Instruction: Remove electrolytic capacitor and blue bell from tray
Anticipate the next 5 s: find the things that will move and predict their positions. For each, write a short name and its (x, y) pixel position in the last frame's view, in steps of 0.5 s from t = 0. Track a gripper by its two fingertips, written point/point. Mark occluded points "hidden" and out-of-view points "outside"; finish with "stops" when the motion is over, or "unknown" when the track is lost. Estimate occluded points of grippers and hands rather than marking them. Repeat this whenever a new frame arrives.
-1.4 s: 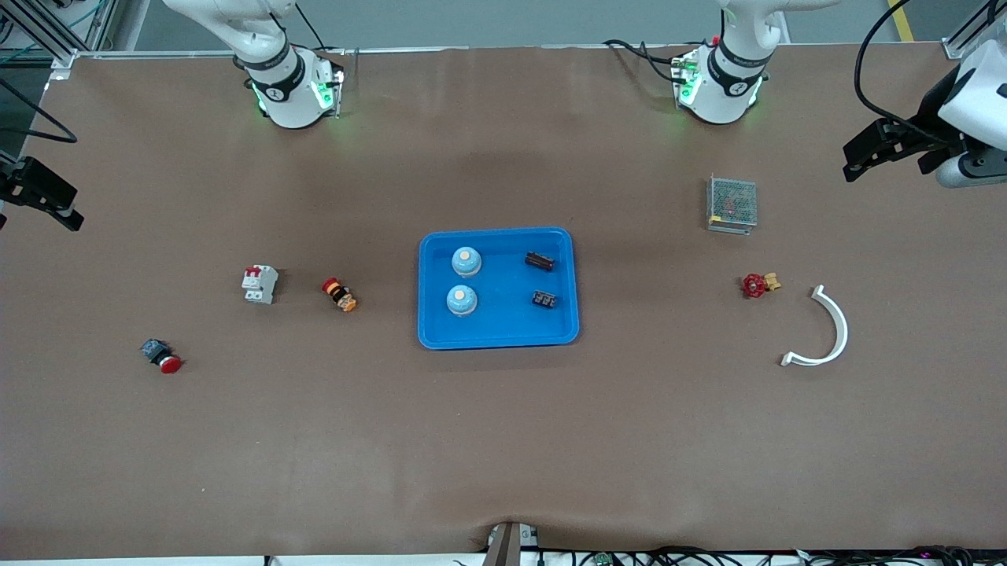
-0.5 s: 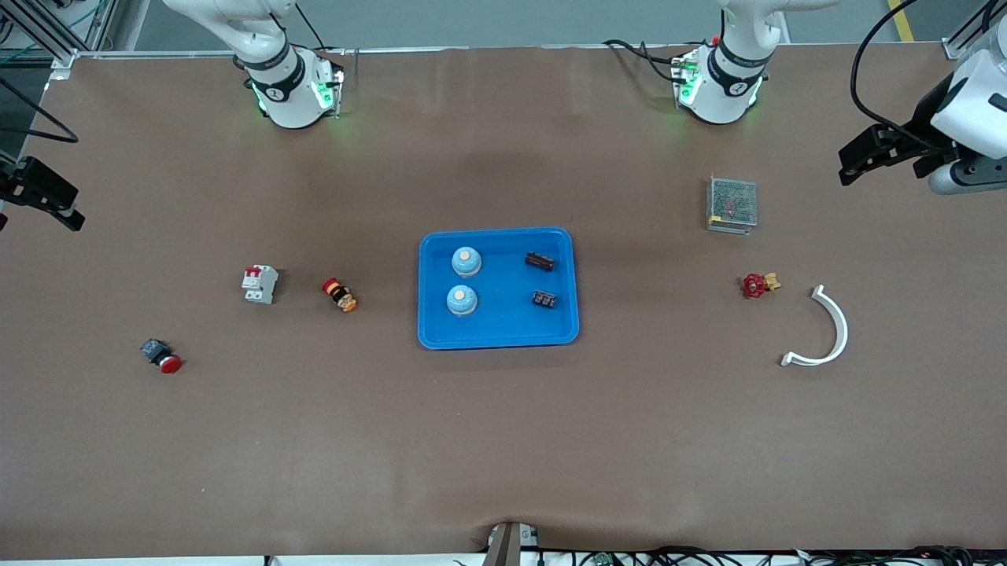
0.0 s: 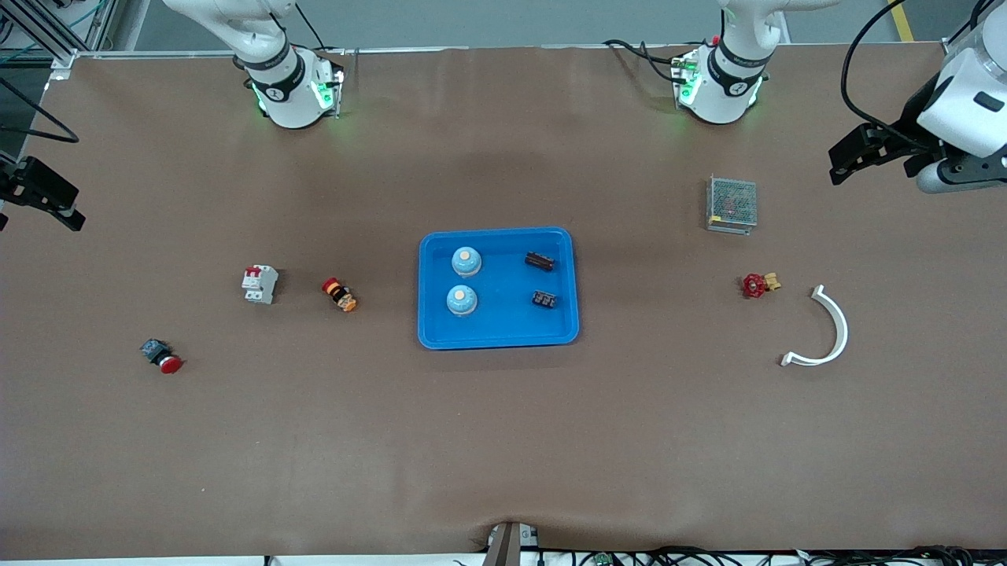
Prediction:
robot's left gripper: (834, 180)/(902, 173) (801, 182)/(866, 171) (745, 197)/(805, 182) (688, 214)/(741, 195) (629, 225)/(676, 202) (608, 243)/(651, 217) (605, 241)/(648, 216) (597, 240)/(640, 214) (558, 246)/(593, 215) (534, 263)/(558, 228) (533, 269)/(549, 238)
robot's right gripper: (8, 227)/(79, 226) (21, 234)/(92, 232) (22, 234)/(92, 233) (51, 237)/(120, 233) (148, 242)/(211, 229) (257, 264)/(314, 256) (326, 287)/(379, 282) (369, 299)/(419, 294) (390, 301)/(437, 296) (411, 307)/(455, 301) (417, 317)/(460, 311)

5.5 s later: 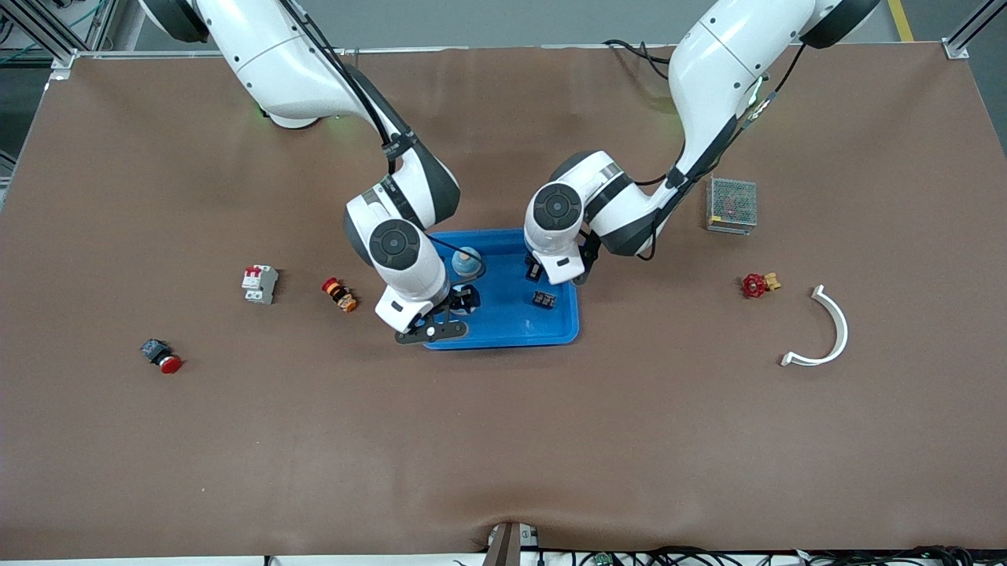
blue bell: (461, 299) (461, 299) (461, 299) (461, 299) (461, 299) (461, 299) (459, 301) (451, 304) (402, 317) (324, 333) (231, 345)
dark brown electrolytic capacitor: (540, 261) (540, 261) (540, 261) (542, 262) (563, 269) (627, 278) (678, 276) (721, 275) (724, 273) (738, 274) (744, 272)
robot's left gripper: (535, 271)/(547, 242) (535, 275)/(546, 248) (539, 269)/(544, 256) (540, 273)/(544, 262) (564, 273)/(570, 261) (630, 285)/(639, 274) (692, 281)/(703, 272) (723, 280)/(735, 271) (725, 275)/(737, 266) (744, 279)/(756, 272) (747, 278)/(759, 272)
robot's right gripper: (424, 315)/(467, 309) (431, 306)/(472, 299) (438, 303)/(478, 296) (438, 304)/(477, 297) (438, 306)/(477, 298) (439, 306)/(477, 299) (445, 306)/(473, 300) (441, 309)/(469, 304) (403, 312)/(434, 306) (309, 340)/(340, 325) (214, 360)/(241, 337)

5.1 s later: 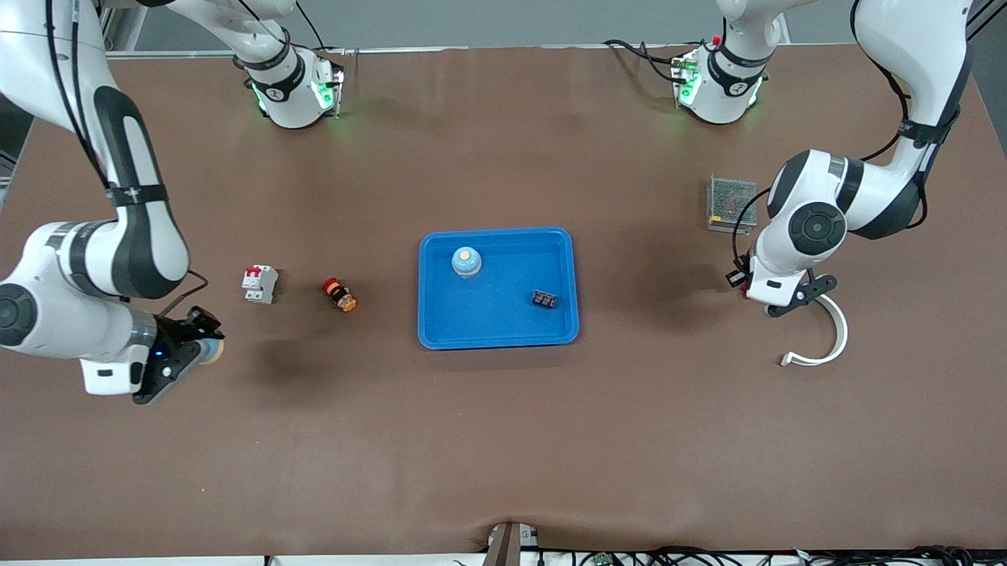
blue bell: (206, 347) (178, 351) (190, 338) (192, 333) (199, 329) (200, 329) (200, 329) (200, 329) (200, 329) (200, 329) hidden
dark brown electrolytic capacitor: (743, 270) (728, 266) (722, 263) (721, 261) (721, 261) (721, 261) (721, 261) hidden hidden (721, 261) (721, 261)
robot's left gripper: (744, 277)/(756, 270) (727, 270)/(736, 261) (723, 268)/(730, 258) (720, 267)/(727, 257) (718, 275)/(733, 253) (718, 300)/(739, 265) (685, 313)/(706, 276) (627, 323)/(645, 285) (576, 323)/(591, 284) (551, 312)/(563, 273) (548, 309)/(557, 271)
robot's right gripper: (195, 360)/(220, 336) (165, 363)/(187, 337) (179, 351)/(200, 327) (181, 345)/(201, 322) (191, 341)/(211, 318) (192, 341)/(212, 319) (191, 342)/(211, 319) (186, 345)/(213, 314) (185, 347)/(214, 315) (186, 351)/(223, 321) (231, 344)/(276, 325)

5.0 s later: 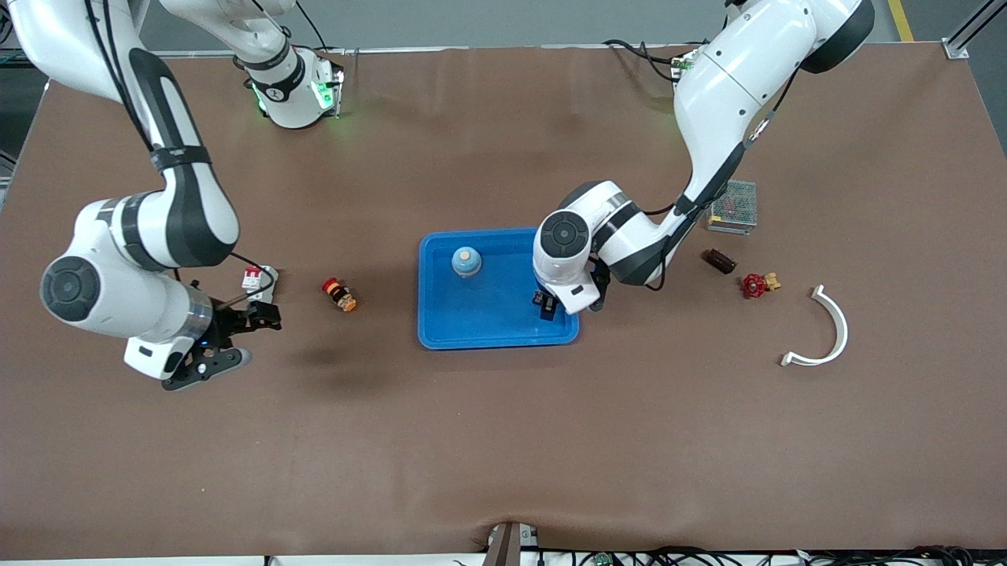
black electrolytic capacitor: (544, 299) (544, 299) (544, 299) hidden hidden hidden hidden hidden (777, 322) stops
robot's left gripper: (548, 309)/(557, 271) (540, 305)/(546, 276) (541, 301)/(544, 286) (546, 311)/(549, 297) (572, 316)/(578, 301) (645, 322)/(653, 308) (725, 326)/(736, 314) (769, 320)/(780, 309) (778, 316)/(789, 305) (773, 319)/(784, 309) (765, 337)/(793, 310)
robot's right gripper: (231, 344)/(276, 325) (285, 318)/(333, 312) (351, 288)/(398, 289) (412, 265)/(458, 269) (434, 263)/(477, 265) (435, 263)/(477, 264) (438, 265)/(479, 265) (442, 263)/(483, 262) stops

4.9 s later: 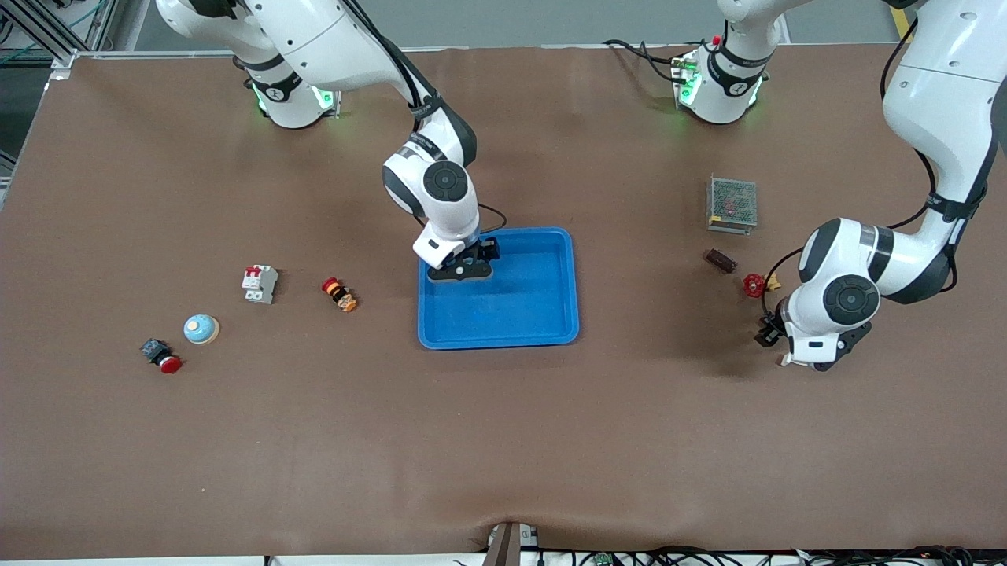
robot's left gripper: (766, 333)/(791, 308) (763, 360)/(794, 330) (778, 370)/(816, 341) (778, 369)/(821, 342) (778, 369)/(824, 346) (777, 369)/(825, 347) (790, 365)/(841, 347) (798, 347)/(854, 331) (793, 309)/(851, 295) (817, 251)/(880, 241) (826, 216)/(892, 209)
robot's right gripper: (446, 266)/(485, 263) (452, 267)/(480, 265) (452, 270)/(479, 268) (440, 269)/(469, 268) (368, 287)/(399, 281) (303, 311)/(333, 300) (271, 328)/(299, 314) (272, 337)/(299, 323) (284, 340)/(310, 326) stops

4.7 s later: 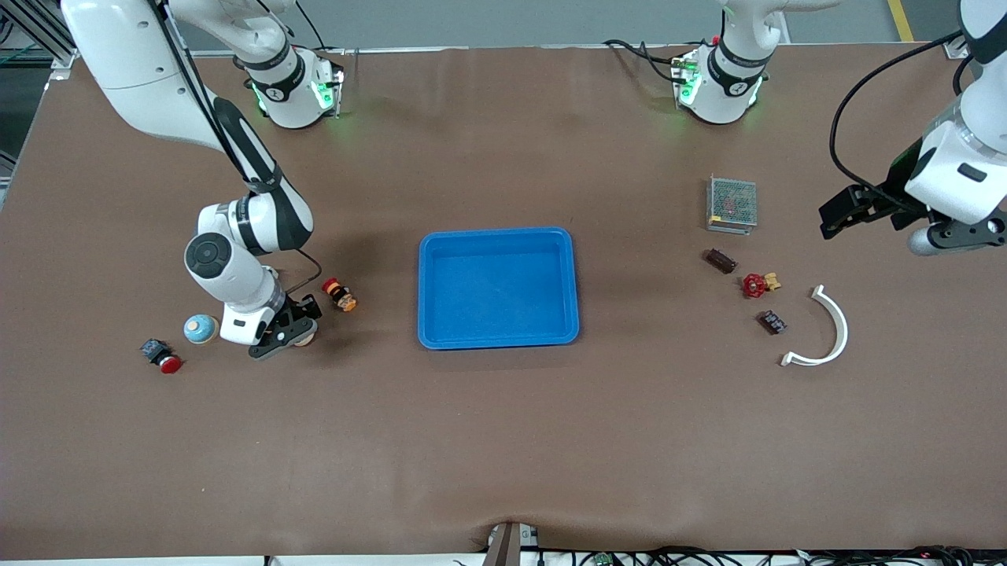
robot's left gripper: (826, 233)/(891, 224) (829, 207)/(896, 200) (834, 206)/(901, 198) (837, 205)/(905, 199) (835, 199)/(903, 195) (841, 198)/(910, 196) (846, 198)/(915, 195) (848, 196)/(917, 193) (848, 196)/(917, 193) (855, 194)/(925, 191) (857, 191)/(926, 187)
robot's right gripper: (287, 341)/(312, 327) (282, 343)/(315, 324) (278, 343)/(316, 323) (278, 312)/(321, 294) (239, 256)/(290, 240) (175, 223)/(233, 211) (86, 220)/(153, 214) (27, 236)/(98, 236) outside/(51, 230) outside/(45, 226) outside/(66, 227)

